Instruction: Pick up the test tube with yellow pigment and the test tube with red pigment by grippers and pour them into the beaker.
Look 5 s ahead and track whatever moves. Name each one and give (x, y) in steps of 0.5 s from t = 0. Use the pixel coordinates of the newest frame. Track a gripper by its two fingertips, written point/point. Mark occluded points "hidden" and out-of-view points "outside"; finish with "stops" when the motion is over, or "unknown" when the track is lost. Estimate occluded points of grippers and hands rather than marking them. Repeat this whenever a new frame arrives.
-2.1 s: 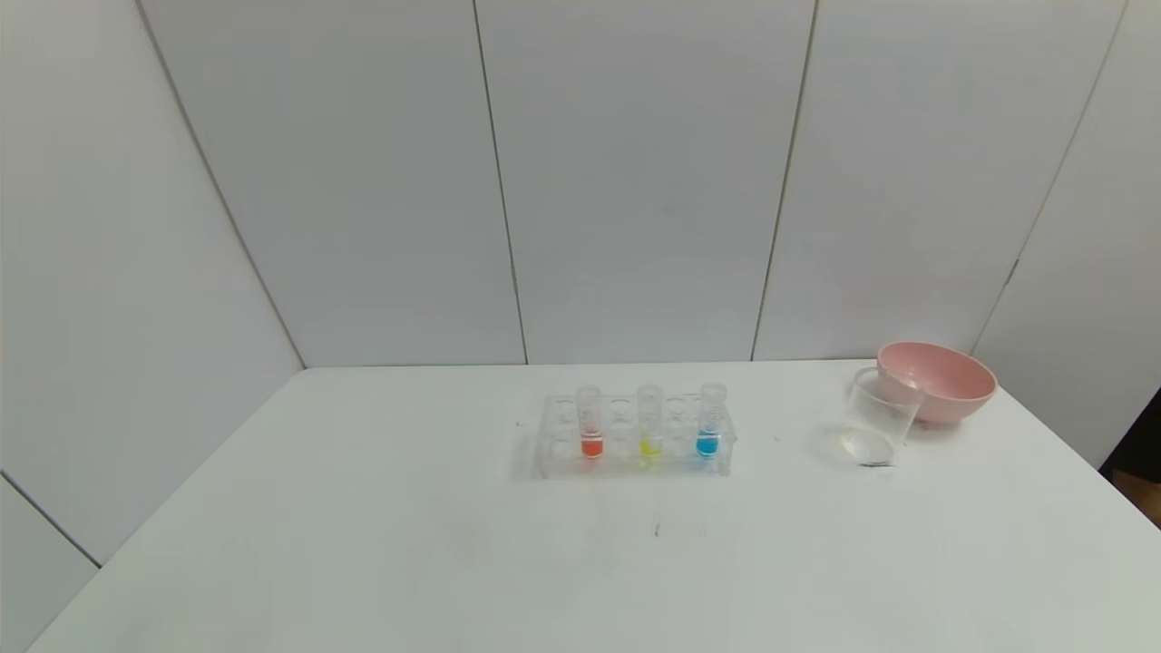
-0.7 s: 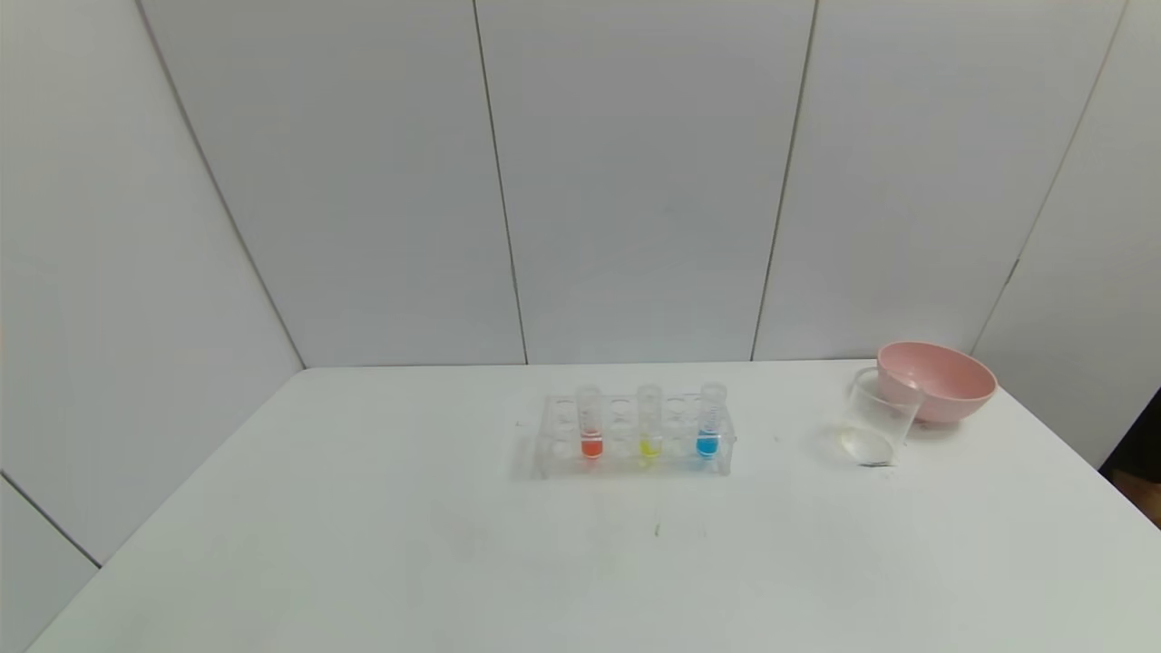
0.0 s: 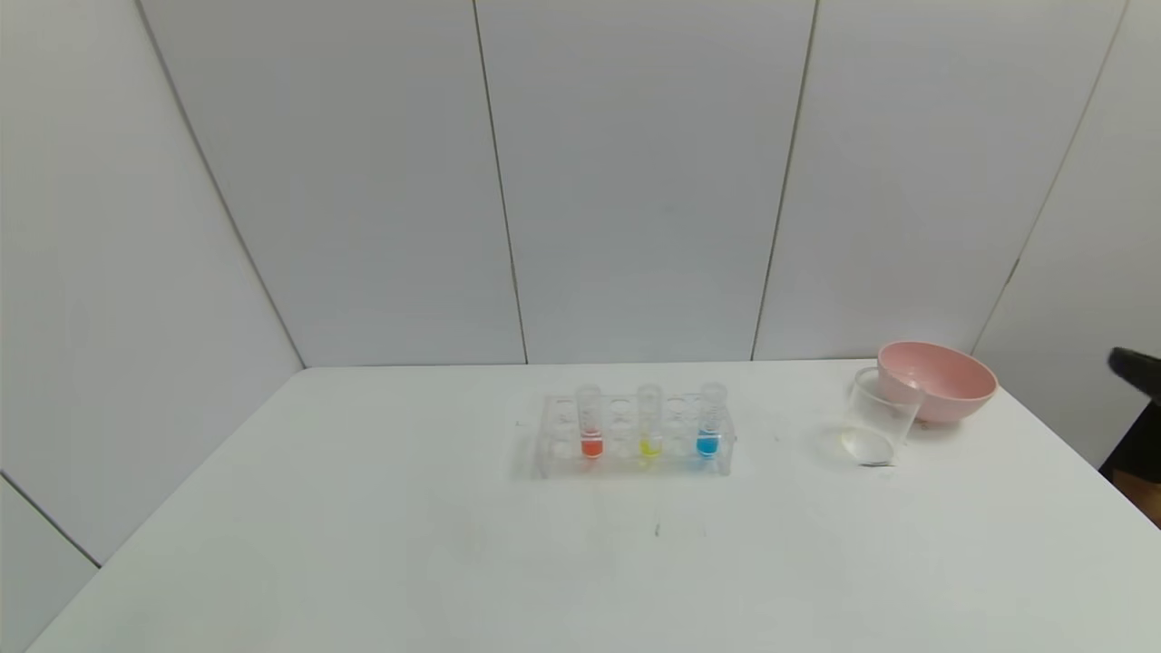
robot's right gripper: (1111, 361)/outside (874, 401)/(987, 388) (705, 481)/(824, 456) (571, 494)/(682, 469) (517, 477)/(615, 458) (539, 432)/(622, 421) (545, 415)/(621, 408) (552, 414)/(625, 406) (566, 409)/(607, 405) (573, 408)/(593, 406) (572, 403)/(593, 401)

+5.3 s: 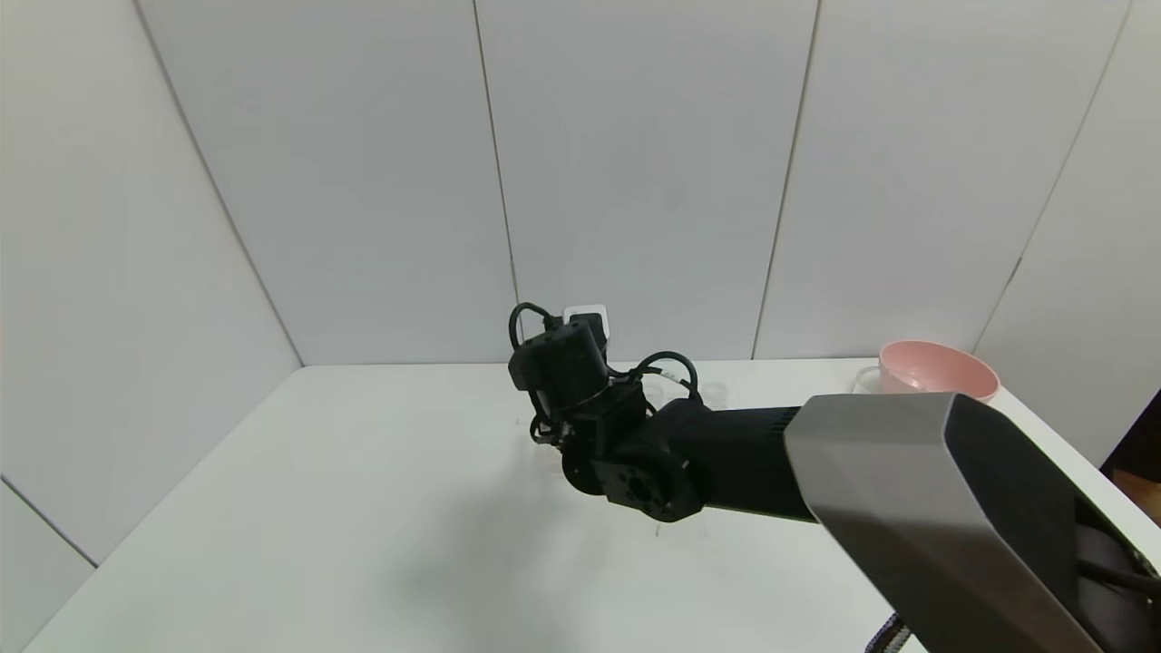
test tube with red pigment: hidden hidden hidden (843, 419) (980, 391) (1004, 376) (990, 372) (968, 370) (951, 368) (961, 372) (960, 380)
robot's right gripper: (572, 387)/(594, 385) (576, 352)/(600, 349) (608, 427)/(631, 416) (815, 405)/(827, 391) (965, 382)/(974, 369) (979, 368)/(987, 355) (960, 351)/(964, 337) (920, 367)/(926, 353) (922, 373)/(927, 357) (933, 376)/(938, 359) (931, 386)/(936, 369)

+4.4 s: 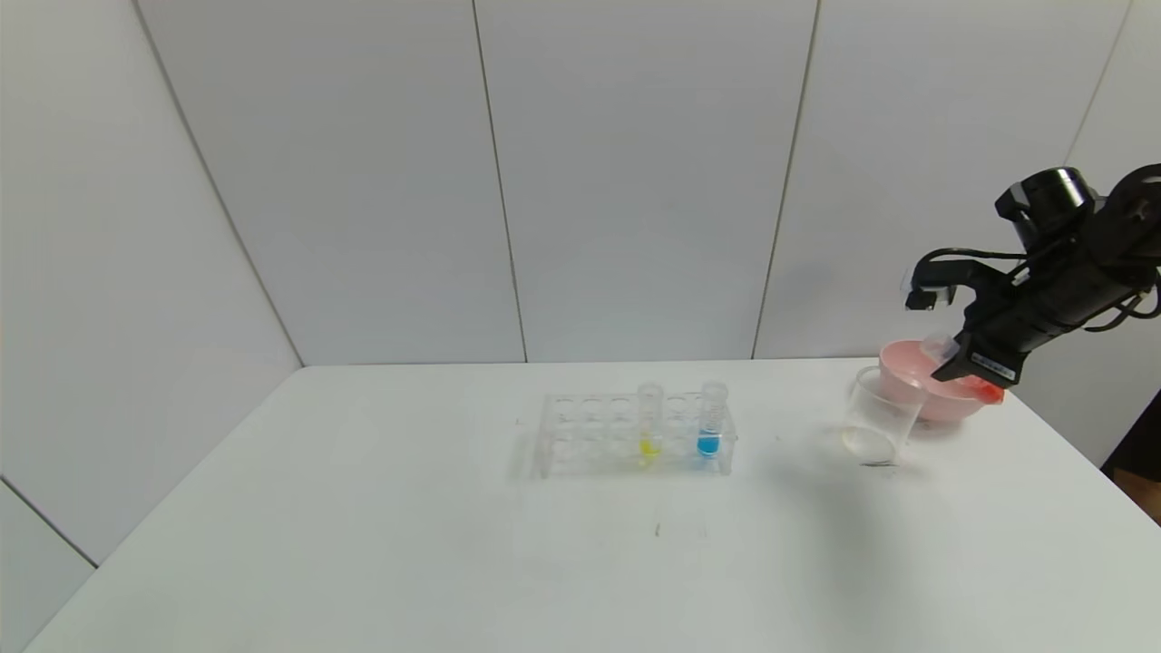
test tube with red pigment: (961, 370) (960, 379) (960, 382) (963, 380) (967, 377) (966, 369) (966, 359) (965, 353) (958, 350) (955, 346) (964, 338)
robot's right gripper: (935, 375)/(941, 359) (933, 385)/(938, 367) (934, 390)/(939, 372) (940, 387)/(945, 369) (941, 382)/(946, 363) (943, 375)/(947, 356) (940, 367)/(943, 347) (949, 360)/(950, 340) (946, 358)/(946, 338) (939, 357)/(939, 337) (950, 351)/(947, 330)

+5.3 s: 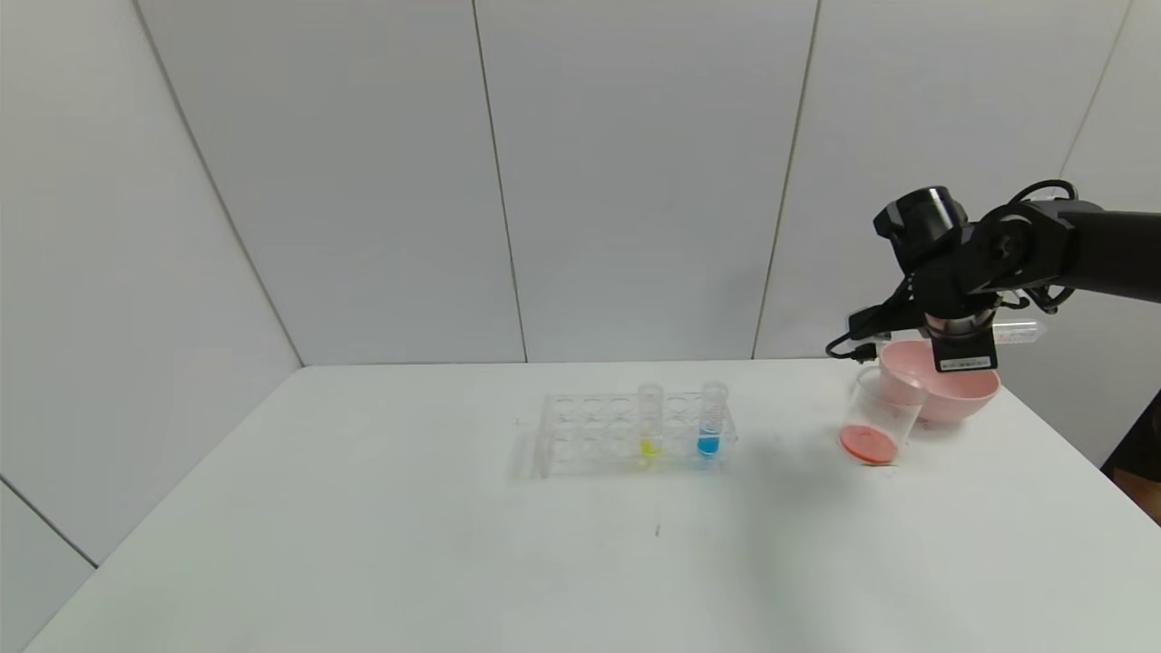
test tube with red pigment: (972, 334) (968, 330) (977, 320) (959, 314) (969, 308) (992, 296) (1006, 276) (989, 292) (971, 326) (965, 347) (955, 364)
robot's right gripper: (959, 347)/(955, 326) (959, 347)/(954, 325) (963, 336)/(957, 314) (944, 330)/(941, 309) (907, 319)/(917, 302) (964, 293)/(977, 282) (983, 262)/(1000, 258) (972, 266)/(989, 263) (952, 326)/(969, 324) (949, 340)/(966, 339) (940, 341)/(972, 338)

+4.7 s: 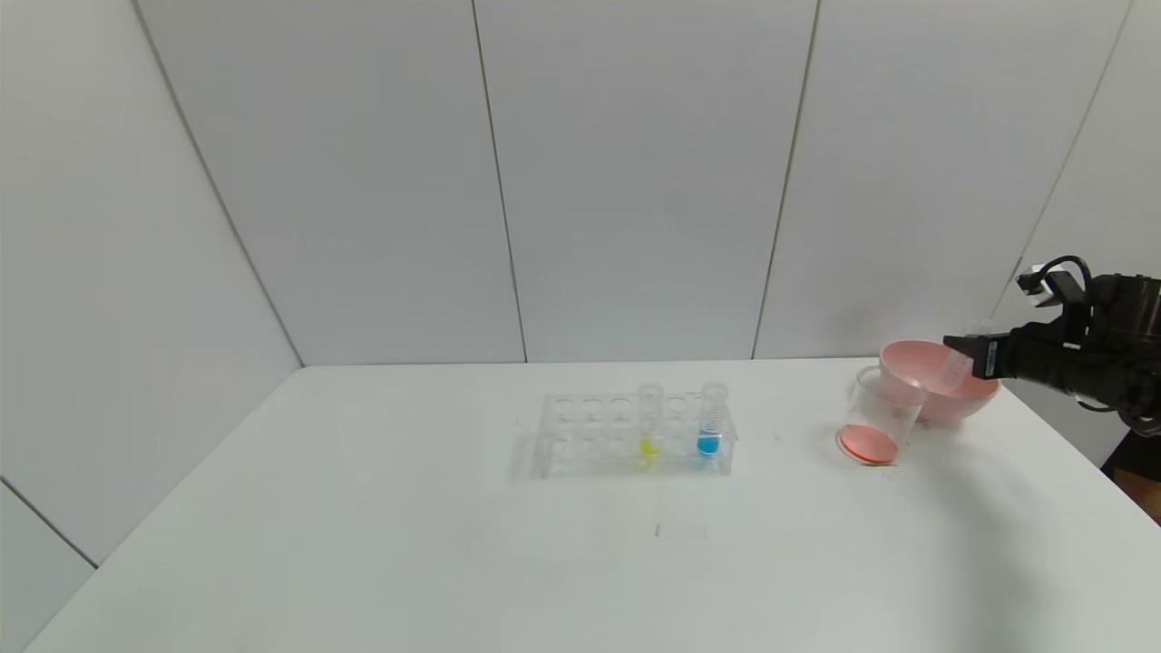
test tube with red pigment: (961, 357) (949, 370) (938, 381) (938, 381) (938, 381) hidden hidden (938, 381) stops
robot's right gripper: (948, 341)/(965, 340) (936, 339)/(977, 335) (939, 318)/(993, 313) (923, 283)/(991, 283) (892, 284)/(984, 285) (820, 364)/(924, 365) (694, 434)/(798, 430) (623, 446)/(716, 438) (608, 428)/(691, 424) (608, 409)/(685, 407) (612, 409)/(686, 406)

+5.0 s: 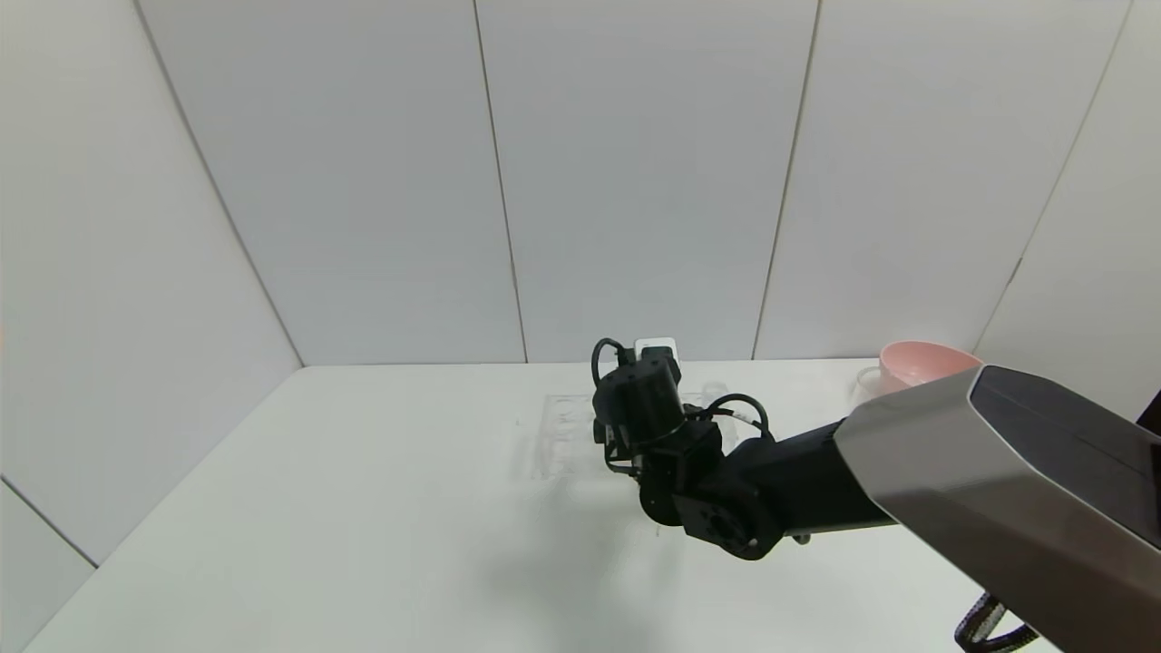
test tube with yellow pigment: hidden hidden hidden hidden hidden hidden (695, 412) (822, 399) (950, 386) (999, 386) (992, 361)
robot's right gripper: (612, 409)/(686, 406) (632, 407)/(669, 405) (640, 406)/(660, 405) (640, 388)/(661, 387) (644, 355)/(666, 354) (646, 355)/(669, 352) (692, 394)/(713, 388) (834, 376)/(850, 368) (946, 370)/(958, 362) (983, 374)/(993, 364) (970, 345)/(979, 337)

